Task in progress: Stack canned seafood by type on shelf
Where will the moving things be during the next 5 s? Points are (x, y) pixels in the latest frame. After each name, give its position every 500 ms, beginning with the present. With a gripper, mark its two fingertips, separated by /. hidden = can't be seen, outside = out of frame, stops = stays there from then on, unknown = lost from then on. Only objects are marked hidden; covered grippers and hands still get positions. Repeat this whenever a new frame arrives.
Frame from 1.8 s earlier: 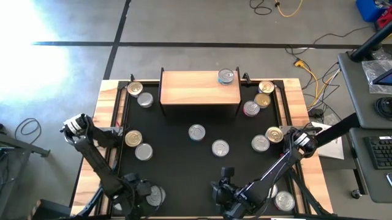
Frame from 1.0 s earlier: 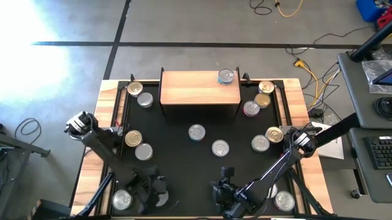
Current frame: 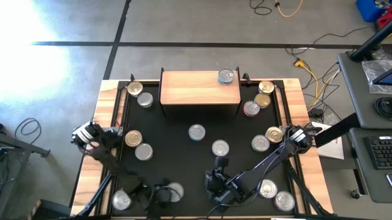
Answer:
silver can with green label: (174, 192) (183, 184) (190, 177) (192, 169) (192, 169) (192, 169) (193, 170) stops
left gripper: (173, 183)/(170, 201) (182, 176)/(178, 195) (185, 170)/(181, 189) (181, 166)/(178, 186) (172, 163)/(169, 185) (181, 165)/(178, 186) (187, 164)/(184, 186) (191, 165)/(188, 185) (193, 166)/(191, 185) (195, 166)/(192, 185) (196, 163)/(193, 181)
right gripper: (206, 173)/(208, 190) (200, 174)/(203, 190) (197, 173)/(200, 189) (198, 169)/(200, 185) (202, 165)/(205, 182) (202, 163)/(203, 180) (196, 162)/(198, 180) (194, 163)/(197, 181) (193, 164)/(196, 182) (193, 163)/(196, 183) (196, 162)/(199, 182)

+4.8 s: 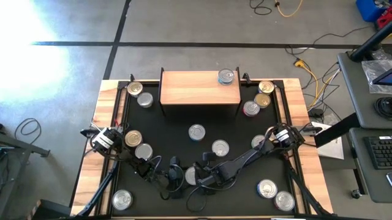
silver can with green label: (194, 175) (195, 167) (198, 153) (208, 119) (220, 92) (226, 77) (226, 73) stops
left gripper: (195, 167)/(192, 185) (197, 158)/(194, 177) (200, 144)/(199, 162) (208, 111)/(210, 129) (218, 84)/(222, 101) (225, 70)/(223, 86) (226, 66)/(222, 82) stops
right gripper: (193, 163)/(197, 184) (201, 159)/(203, 180) (210, 155)/(212, 175) (222, 149)/(224, 169) (226, 142)/(230, 163) (228, 142)/(243, 150) (229, 93)/(236, 107) (226, 78)/(231, 93) (222, 73)/(227, 88) (220, 71)/(224, 85) (219, 71)/(224, 85)

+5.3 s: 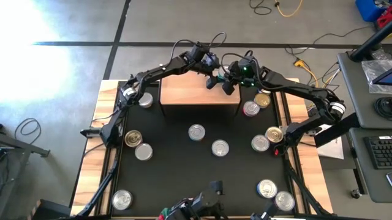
left gripper: (228, 67)/(222, 82) (227, 67)/(222, 82) (227, 68)/(221, 82) (227, 68)/(221, 82) (228, 68)/(223, 83) (228, 68)/(223, 83) (229, 68)/(224, 83) (229, 68)/(224, 84) (229, 66)/(223, 85) (229, 65)/(223, 85) (233, 70)/(231, 89)
right gripper: (219, 71)/(224, 86) (218, 72)/(223, 86) (218, 72)/(223, 86) (218, 72)/(223, 85) (219, 72)/(223, 85) (219, 72)/(223, 85) (219, 72)/(223, 85) (219, 72)/(223, 85) (219, 71)/(223, 86) (223, 69)/(227, 87) (232, 71)/(237, 95)

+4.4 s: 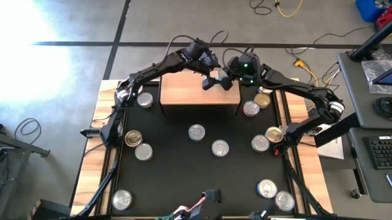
left gripper: (228, 64)/(221, 84) (232, 69)/(229, 88) (225, 77)/(225, 96) (210, 88)/(212, 107) (186, 104)/(189, 126) (170, 133)/(164, 153) (164, 160)/(159, 171) (167, 160)/(165, 170) (164, 152)/(166, 164) (169, 147)/(171, 159) (176, 151)/(175, 162)
right gripper: (222, 68)/(225, 85) (230, 70)/(235, 94) (230, 84)/(238, 110) (225, 106)/(238, 131) (208, 129)/(227, 155) (217, 153)/(224, 179) (234, 150)/(238, 166) (241, 141)/(245, 156) (235, 142)/(239, 158) (239, 133)/(236, 158) (232, 131)/(229, 163)

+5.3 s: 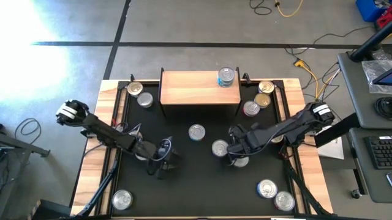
silver can with green label: (240, 158) (239, 158) hidden hidden (240, 158) (240, 158) hidden hidden hidden hidden (210, 170)
silver pull-tab can: (221, 148) (221, 148) (218, 150) (216, 152) (214, 145) (214, 145) (208, 144) stops
left gripper: (181, 157)/(176, 167) (186, 160)/(179, 170) (186, 164)/(182, 175) (186, 167)/(184, 180) (187, 168)/(185, 180) (188, 169)/(186, 181) (191, 168)/(187, 181) (194, 170)/(190, 183) (190, 171)/(186, 186) (184, 172)/(180, 188) (178, 173)/(175, 190)
right gripper: (230, 130)/(227, 163) (223, 126)/(218, 159) (219, 135)/(218, 165) (216, 144)/(218, 171) (207, 137)/(208, 166) (209, 135)/(210, 165) (216, 140)/(217, 168) (219, 149)/(221, 174) (218, 155)/(221, 176) (217, 158)/(220, 178) (217, 162)/(219, 180)

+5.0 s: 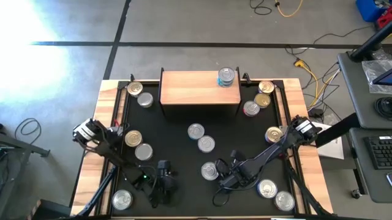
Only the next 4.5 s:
silver can with green label: (210, 170) (210, 170) (208, 171) (200, 174) (204, 180) (207, 183) (209, 182) (211, 183) (208, 177) (203, 162)
left gripper: (178, 173)/(175, 190) (182, 170)/(180, 190) (189, 169)/(191, 186) (193, 169)/(195, 186) (203, 172)/(202, 190) (207, 174)/(205, 192) (209, 173)/(208, 192) (211, 173)/(210, 192) (209, 168)/(208, 187) (202, 153)/(203, 172)
right gripper: (217, 162)/(219, 180) (216, 161)/(219, 180) (209, 162)/(213, 180) (205, 166)/(209, 182) (202, 172)/(207, 189) (204, 174)/(209, 191) (208, 173)/(212, 191) (211, 173)/(215, 191) (214, 172)/(218, 193) (219, 172)/(223, 193)

